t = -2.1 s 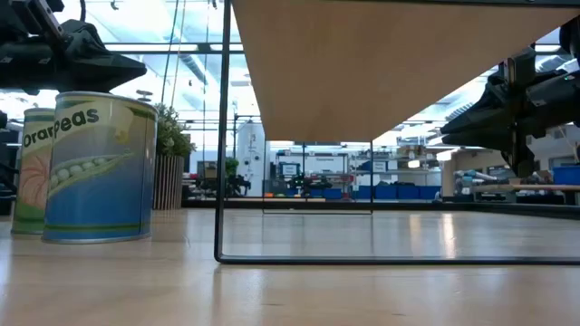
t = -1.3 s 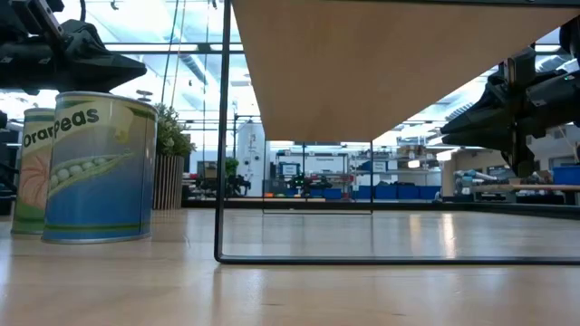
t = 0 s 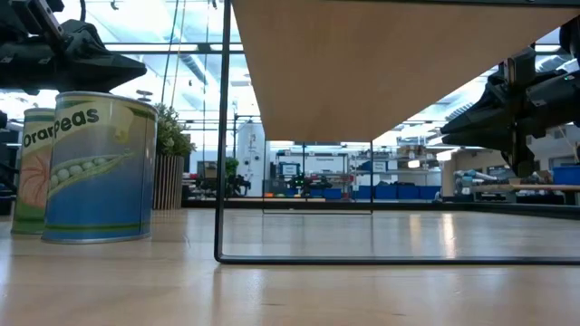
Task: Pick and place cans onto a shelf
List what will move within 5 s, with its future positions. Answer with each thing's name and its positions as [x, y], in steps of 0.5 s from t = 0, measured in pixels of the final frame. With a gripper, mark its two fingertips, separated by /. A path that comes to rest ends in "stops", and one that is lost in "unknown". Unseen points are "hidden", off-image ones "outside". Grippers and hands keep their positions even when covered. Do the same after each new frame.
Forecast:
robot's left gripper: [144, 71]/[142, 68] [144, 71]/[142, 68] [153, 56]/[153, 53] [149, 39]/[148, 36] [147, 36]/[146, 33] [142, 9]/[140, 3] outside outside outside outside outside
robot's right gripper: [438, 125]/[440, 133] [438, 125]/[440, 133] [431, 100]/[433, 110] [424, 57]/[424, 66] outside/[409, 1] outside outside outside outside/[562, 2] outside outside

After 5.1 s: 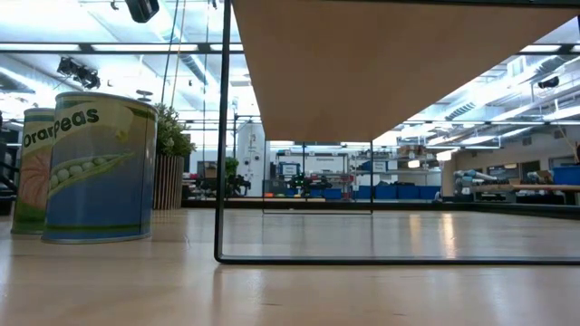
robot's right gripper: outside outside outside outside outside outside outside outside [528, 66]/[516, 88] [415, 40]/[443, 63] [378, 47]/[391, 72]

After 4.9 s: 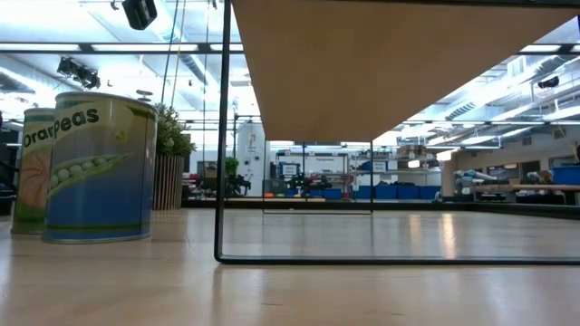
robot's right gripper: [381, 40]/[396, 67] [372, 68]/[379, 89] [365, 54]/[366, 79] [359, 68]/[348, 85] [354, 85]/[348, 97] [353, 96]/[381, 103] [368, 79]/[382, 89] [393, 61]/[363, 76] [394, 80]/[359, 92] [381, 90]/[369, 100] [351, 91]/[376, 101]

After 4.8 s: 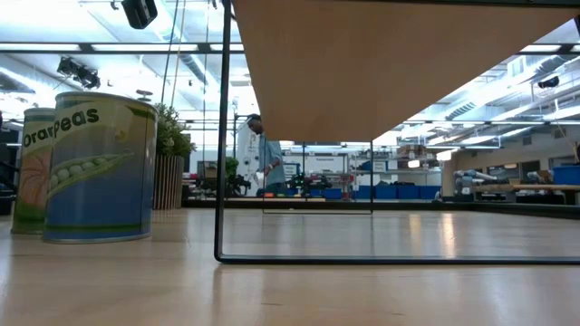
robot's right gripper: [354, 91]/[374, 101] [354, 86]/[375, 102] [384, 86]/[358, 100] [376, 82]/[341, 94] [366, 83]/[346, 95] [340, 81]/[365, 96] [336, 80]/[365, 101] [365, 78]/[346, 96] [357, 84]/[355, 97] [358, 87]/[383, 98] [371, 81]/[387, 94]

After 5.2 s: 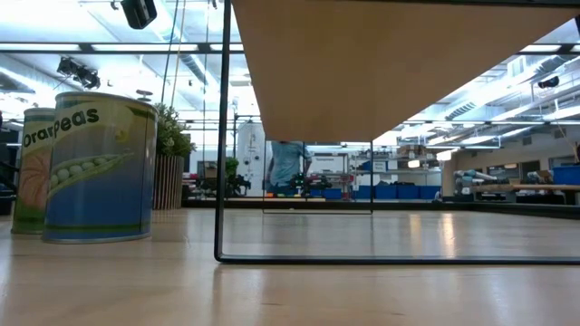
robot's right gripper: [377, 72]/[394, 88] [384, 62]/[399, 82] [379, 61]/[396, 85] [378, 64]/[394, 88] [346, 55]/[364, 84] outside/[295, 24] outside outside outside outside outside

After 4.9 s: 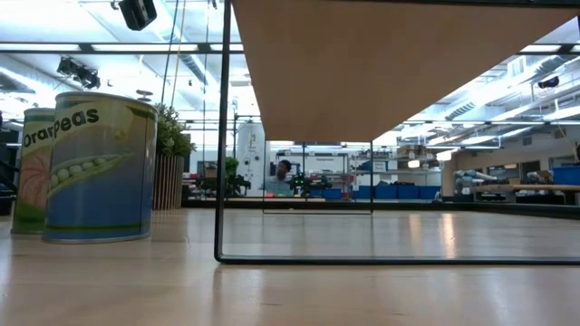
robot's right gripper: outside outside outside outside [498, 56]/[500, 73] [424, 40]/[422, 58] [392, 29]/[390, 50] [387, 35]/[383, 57] [392, 44]/[385, 67] [389, 45]/[384, 67] [382, 48]/[377, 70]

